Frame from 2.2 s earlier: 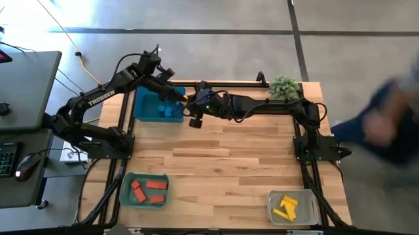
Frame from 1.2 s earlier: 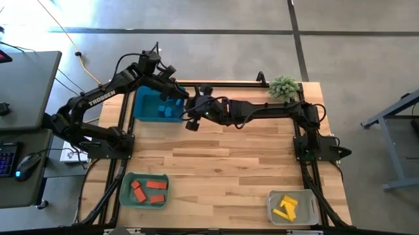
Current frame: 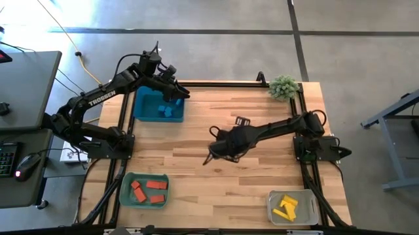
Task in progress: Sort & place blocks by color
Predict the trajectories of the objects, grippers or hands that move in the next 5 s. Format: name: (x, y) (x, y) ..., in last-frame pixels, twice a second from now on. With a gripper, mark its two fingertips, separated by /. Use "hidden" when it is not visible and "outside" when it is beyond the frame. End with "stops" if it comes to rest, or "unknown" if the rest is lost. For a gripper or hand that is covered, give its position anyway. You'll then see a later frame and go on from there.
robot's left gripper: (190, 93)/(190, 97) (190, 93)/(191, 96) (192, 95)/(195, 99) (195, 102)/(198, 107) (197, 108)/(201, 112) (195, 106)/(198, 111) (182, 99)/(185, 105) (169, 108)/(171, 118) (156, 113)/(157, 123) (157, 118)/(157, 127) (162, 125)/(161, 134)
robot's right gripper: (233, 139)/(235, 134) (254, 146)/(256, 141) (274, 169)/(277, 166) (282, 198)/(283, 193) (281, 202)/(281, 197) (279, 203)/(281, 195) (261, 189)/(262, 181) (236, 157)/(237, 149) (226, 125)/(229, 117) (227, 115)/(231, 109) (227, 113)/(231, 107)

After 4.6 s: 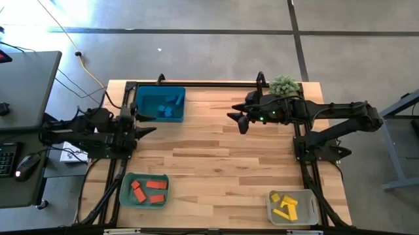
robot's left gripper: (157, 119)/(157, 128) (163, 127)/(163, 135) (167, 131)/(166, 139) stops
robot's right gripper: (227, 114)/(231, 108) (227, 113)/(232, 107) (239, 115)/(243, 107) (270, 113)/(273, 104) (270, 124)/(271, 116) (267, 131)/(267, 124) (263, 135)/(263, 130) stops

